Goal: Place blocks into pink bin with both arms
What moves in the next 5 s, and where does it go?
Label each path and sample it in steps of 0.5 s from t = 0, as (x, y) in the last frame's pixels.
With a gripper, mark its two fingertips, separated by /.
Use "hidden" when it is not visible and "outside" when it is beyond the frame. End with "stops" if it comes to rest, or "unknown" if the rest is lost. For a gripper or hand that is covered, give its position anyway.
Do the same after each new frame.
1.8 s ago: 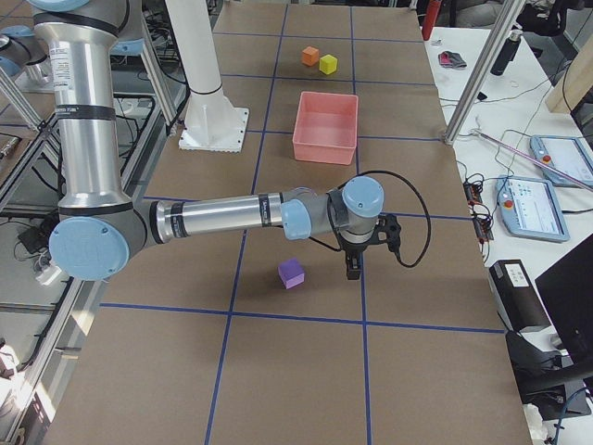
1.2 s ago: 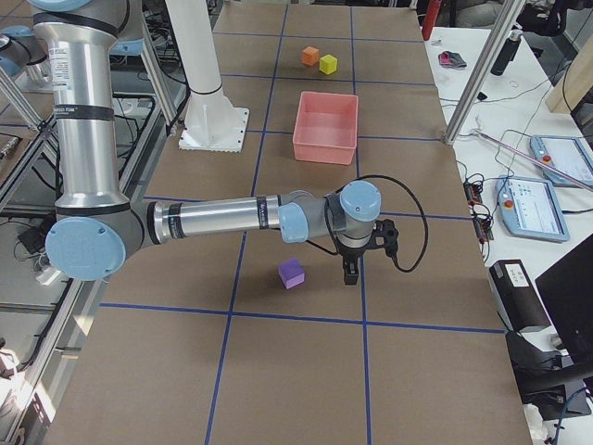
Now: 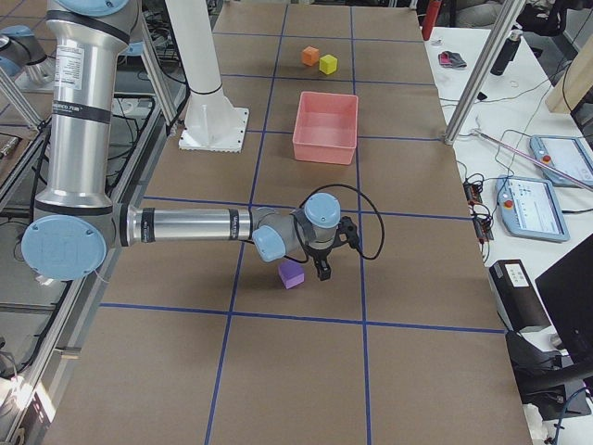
purple block: (291, 273) (291, 273) (294, 269) (300, 263) (306, 257) (326, 197) (341, 140) (327, 128) (326, 129) (327, 132) (329, 135)
robot's left gripper: outside/(335, 1) outside/(335, 1) outside/(335, 1) outside/(334, 1) outside/(339, 4) (344, 19)/(343, 26) (344, 24)/(343, 30) (341, 26)/(339, 32) (325, 39)/(321, 45) (315, 47)/(309, 54) (312, 49)/(306, 58)
robot's right gripper: (313, 248)/(322, 274) (295, 250)/(305, 275) (288, 254)/(299, 278) (287, 263)/(294, 279) (299, 250)/(305, 265) (340, 186)/(342, 200) (342, 125)/(341, 137) (327, 117)/(326, 128) (323, 119)/(322, 131) (329, 114)/(328, 130) (336, 111)/(335, 129)

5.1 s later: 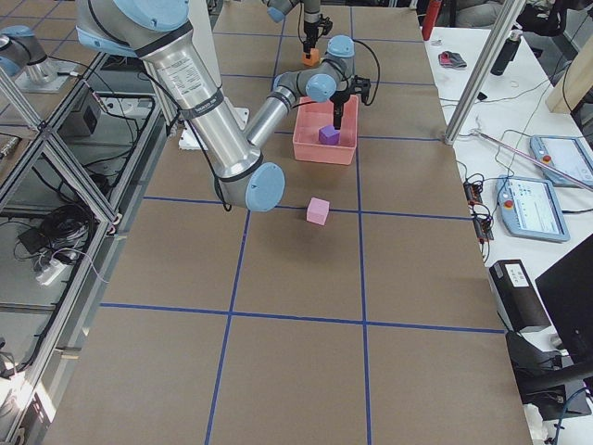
pink block: (318, 211) (318, 211) (318, 211) (318, 211) (318, 211) (320, 208) (322, 188) (326, 149) (325, 122) (315, 131) (311, 135)
orange block: (310, 56) (319, 58) (328, 61) (334, 67) (328, 82) (320, 103) (315, 114) (313, 115) (312, 116) hidden hidden
robot's left gripper: (312, 50)/(306, 58) (309, 53)/(305, 57) (324, 51)/(323, 54) (334, 64)/(335, 68) (326, 78)/(327, 83) (317, 90)/(318, 96) (317, 90)/(318, 99) (327, 74)/(326, 83) (334, 53)/(327, 63) (337, 48)/(326, 57) (339, 51)/(328, 59)
robot's right gripper: (339, 111)/(337, 129) (344, 144)/(342, 163) (331, 186)/(330, 206) (329, 202)/(326, 221) (324, 197)/(318, 216) (320, 201)/(315, 218) (337, 176)/(333, 188) (347, 117)/(342, 127) (322, 116)/(319, 125) (314, 127)/(310, 136) (316, 117)/(310, 132)

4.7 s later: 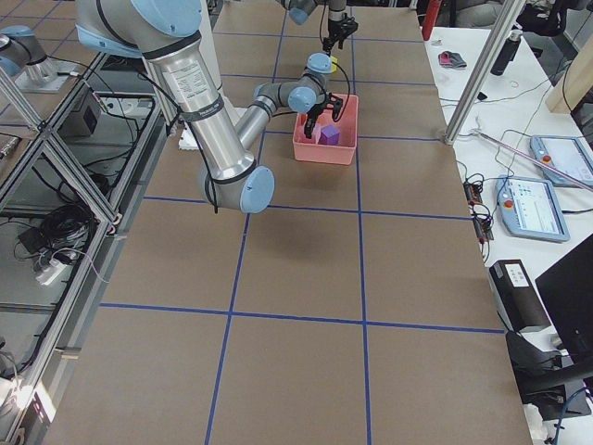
yellow block: (328, 64) hidden hidden hidden (329, 64) (333, 68) (338, 73) (334, 100) hidden hidden (342, 124)
robot's left gripper: (338, 49)/(327, 57) (338, 52)/(328, 60) (334, 55)/(325, 62) (333, 56)/(323, 63) (333, 60)/(325, 66) (334, 64)/(330, 68) (339, 69)/(339, 72) (335, 101)/(334, 106) (337, 107)/(337, 113) (342, 86)/(341, 93) (335, 38)/(330, 46)
robot's right gripper: (312, 127)/(309, 137) (324, 108)/(317, 125) (342, 99)/(333, 119) (346, 101)/(336, 121) (351, 115)/(342, 137) (351, 137)/(343, 159) (351, 155)/(345, 177) (351, 156)/(345, 178) (351, 156)/(345, 178) (354, 154)/(348, 177) (352, 179)/(348, 204)

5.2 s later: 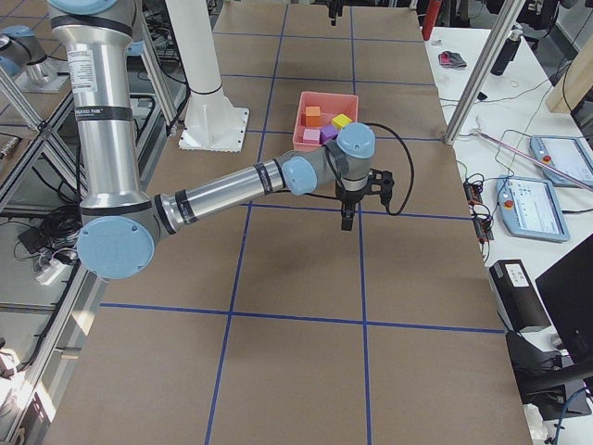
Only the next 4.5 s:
robot's left gripper: (338, 17)/(332, 26) outside/(338, 3) outside stops
robot's right gripper: (348, 201)/(346, 227) (345, 237)/(346, 266) (340, 246)/(340, 275) (335, 253)/(335, 283) (332, 260)/(330, 290) (332, 263)/(330, 293) (332, 263)/(330, 293) (331, 263)/(328, 293) stops

